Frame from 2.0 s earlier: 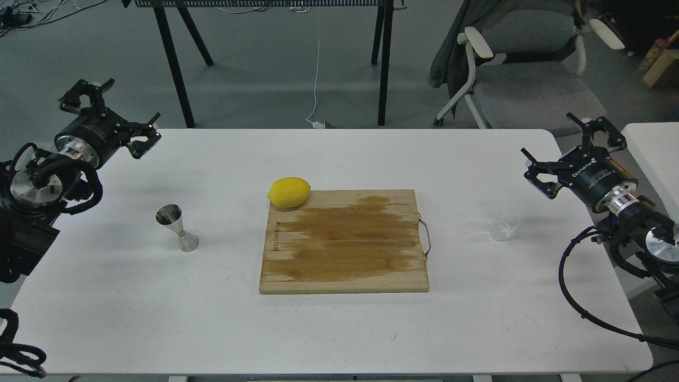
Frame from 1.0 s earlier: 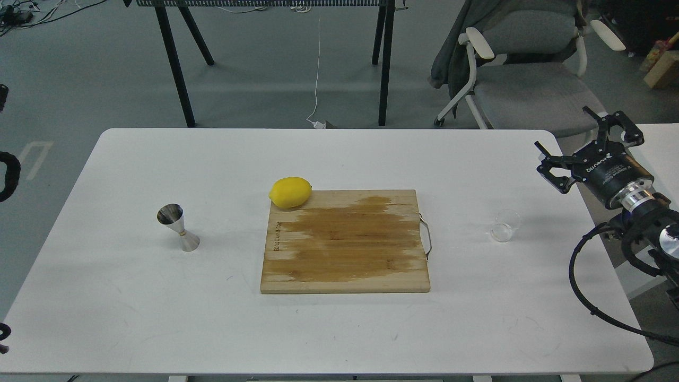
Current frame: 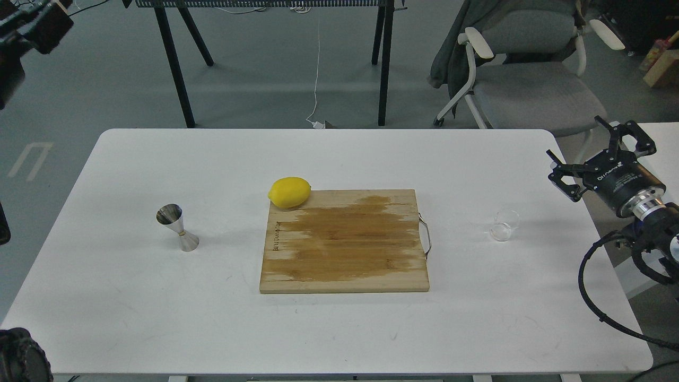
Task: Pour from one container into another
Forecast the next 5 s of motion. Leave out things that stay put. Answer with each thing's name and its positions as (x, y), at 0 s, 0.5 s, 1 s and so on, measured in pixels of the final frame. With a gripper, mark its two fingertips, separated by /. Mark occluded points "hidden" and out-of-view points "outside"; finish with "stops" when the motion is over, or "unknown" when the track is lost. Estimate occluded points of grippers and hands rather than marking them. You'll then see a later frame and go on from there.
steel jigger: (177, 228) (177, 228) (177, 228) (177, 228) (177, 228) (177, 228) (177, 228) (172, 227) (160, 214) (169, 163) (208, 75)
robot's left gripper: (69, 9)/(18, 16) (103, 178)/(60, 185) (145, 221)/(105, 227) (174, 227)/(133, 227) (194, 234)/(155, 233) (202, 237)/(164, 236) (204, 230)/(168, 230) (192, 216)/(176, 215) (171, 216)/(168, 216) (156, 104)/(154, 104) (218, 70)/(216, 69)
robot's right gripper: (599, 118)/(553, 148) (600, 124)/(554, 154) (600, 131)/(555, 160) (601, 133)/(556, 162) (608, 131)/(562, 160) (621, 133)/(574, 162) (627, 136)/(579, 165) (632, 141)/(584, 169) (633, 141)/(584, 169) (634, 142)/(585, 170) (633, 148)/(585, 174)

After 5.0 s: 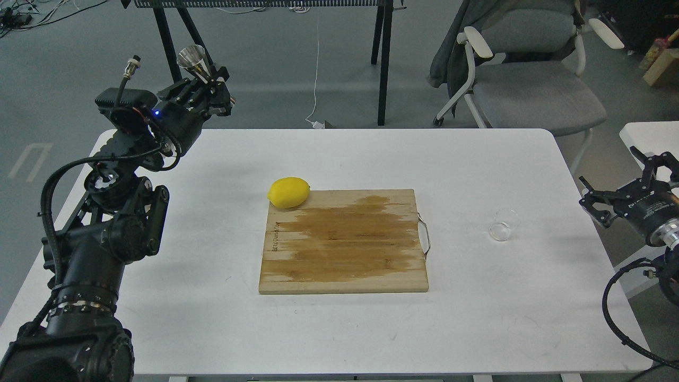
steel jigger: (207, 76) (243, 38) (329, 109) (348, 174) (336, 205) (333, 213) (329, 221) (328, 233) (329, 238) stops
robot's left gripper: (217, 69)/(215, 69) (259, 21)/(258, 21) (345, 105)/(343, 105) (366, 172)/(364, 171) (355, 197)/(353, 195) (356, 209)/(349, 204) (346, 221)/(339, 217) (348, 225)/(334, 215) (352, 227)/(330, 212) (356, 228)/(328, 208) (351, 212)/(323, 196)

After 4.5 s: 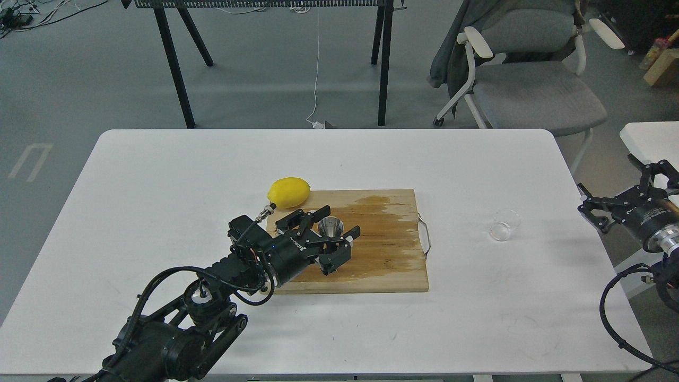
robot's left gripper: (356, 228)/(329, 208) (350, 209)/(322, 193) (310, 128)/(279, 122) outside outside/(8, 2) (52, 75)/(96, 106) (141, 61)/(168, 99) (88, 38)/(124, 80) (8, 63)/(60, 99) (13, 102)/(59, 133) (32, 126)/(74, 156)
robot's right gripper: (631, 156)/(584, 181) (631, 156)/(584, 181) (633, 153)/(585, 179) (642, 133)/(592, 160) (639, 127)/(590, 156) (611, 132)/(571, 166) (610, 138)/(570, 170) (595, 140)/(555, 172) (596, 123)/(554, 156) (601, 174)/(560, 198) (583, 225)/(545, 238)

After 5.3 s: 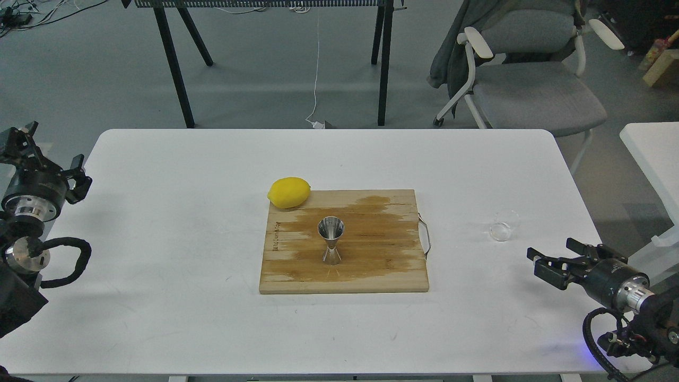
small clear glass beaker: (504, 225) (504, 225) (504, 225) (504, 225) (504, 225) (506, 225) (507, 225) (488, 188) (418, 149) (366, 173) (340, 192)
robot's left gripper: (33, 127)/(75, 157) (45, 130)/(86, 160) (44, 136)/(85, 165) (45, 137)/(86, 166) (45, 137)/(86, 166) (45, 141)/(85, 170) (46, 142)/(87, 171) (46, 144)/(86, 173) (65, 147)/(103, 175) (84, 149)/(121, 177) (85, 149)/(122, 177)
robot's right gripper: (568, 240)/(532, 248) (542, 240)/(507, 248) (528, 238)/(493, 245) (530, 226)/(495, 232) (523, 218)/(490, 225) (511, 219)/(491, 223) (506, 219)/(495, 222) (488, 186)/(478, 190) (418, 125)/(412, 137) (357, 162)/(356, 175) (330, 179)/(331, 192)

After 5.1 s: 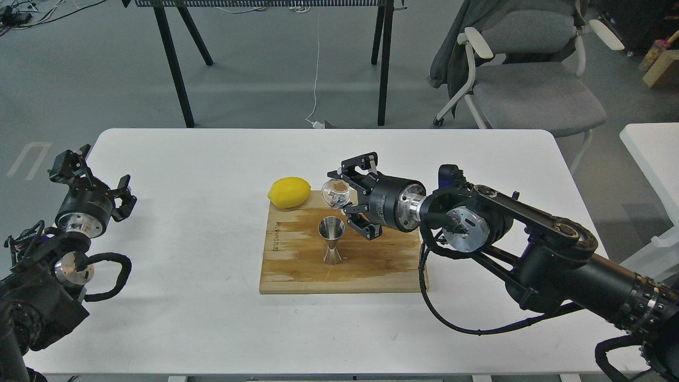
small clear glass beaker: (336, 194) (335, 199) (331, 205) stops
robot's right gripper: (330, 179)/(331, 192) (327, 183)/(329, 196) (323, 191)/(326, 203) (321, 194)/(326, 206) (321, 198)/(326, 210) (316, 197)/(322, 208) (322, 192)/(329, 202) (321, 195)/(328, 205) stops

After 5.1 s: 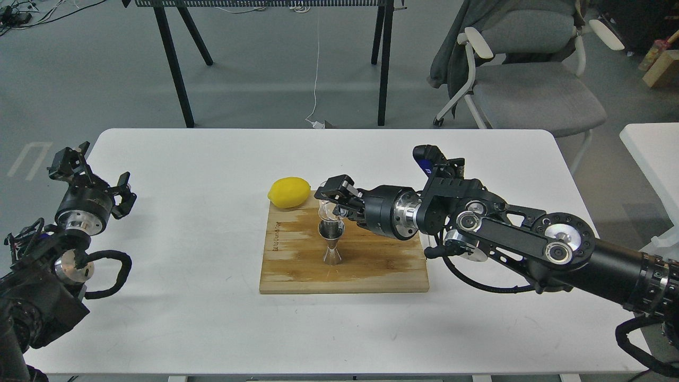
small clear glass beaker: (331, 208) (330, 208) (330, 205) (330, 204) (335, 200) (330, 200) (328, 204) (324, 202) (324, 203) (329, 197) (345, 177)
robot's right gripper: (320, 197)/(328, 204) (319, 201)/(328, 208) (318, 198)/(327, 204) (318, 200)/(328, 206) (324, 197)/(333, 202) (318, 197)/(327, 203) (316, 205)/(326, 209) (312, 200)/(322, 204) (312, 204)/(323, 207) (316, 196)/(326, 199) (340, 156)/(343, 168)

